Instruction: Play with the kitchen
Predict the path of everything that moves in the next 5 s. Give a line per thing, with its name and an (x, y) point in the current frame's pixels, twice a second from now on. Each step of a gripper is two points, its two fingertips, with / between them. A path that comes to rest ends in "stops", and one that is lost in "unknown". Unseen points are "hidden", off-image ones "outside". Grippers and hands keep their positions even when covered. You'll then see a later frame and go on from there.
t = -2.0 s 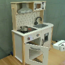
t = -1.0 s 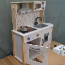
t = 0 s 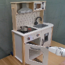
white oven door with window: (36, 55) (36, 55) (36, 55) (36, 55) (36, 55) (36, 55) (36, 55) (36, 55) (36, 55) (37, 54) (36, 53)
gripper: (46, 47)/(49, 46) (44, 47)/(47, 47) (43, 48)/(46, 49) (43, 50)/(45, 51) (43, 51)/(45, 53) (43, 51)/(45, 54) (44, 50)/(46, 54) (44, 50)/(45, 55) (44, 50)/(44, 55) (44, 47)/(44, 53) (43, 45)/(43, 50)

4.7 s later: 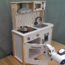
white oven door with window: (37, 54) (36, 53) (35, 52) (35, 51) (33, 50) (33, 50) stops
gripper: (44, 46)/(44, 52) (42, 44)/(43, 49) (40, 43)/(41, 48) (39, 42)/(40, 47) (37, 41)/(38, 46) (38, 41)/(39, 46) (38, 39)/(39, 44) (38, 38)/(40, 42) (38, 36)/(40, 39) (38, 34)/(40, 37) (38, 32)/(41, 35)

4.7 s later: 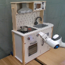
gripper: (38, 33)/(41, 36) (38, 32)/(41, 34) (38, 33)/(40, 35) (36, 36)/(39, 36) (34, 37)/(37, 37) (33, 38)/(36, 37) (31, 38)/(34, 37) (31, 33)/(35, 32) (30, 35)/(34, 35) (28, 36)/(32, 36) (28, 38)/(32, 36)

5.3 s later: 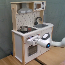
gripper: (27, 39)/(32, 36) (26, 40)/(30, 38) (28, 39)/(28, 39) (28, 39)/(28, 39) (28, 39)/(28, 39) (28, 39)/(28, 39) (28, 39)/(28, 39) (28, 39)/(28, 39) (28, 39)/(28, 39) (28, 39)/(28, 39) (27, 37)/(29, 41)

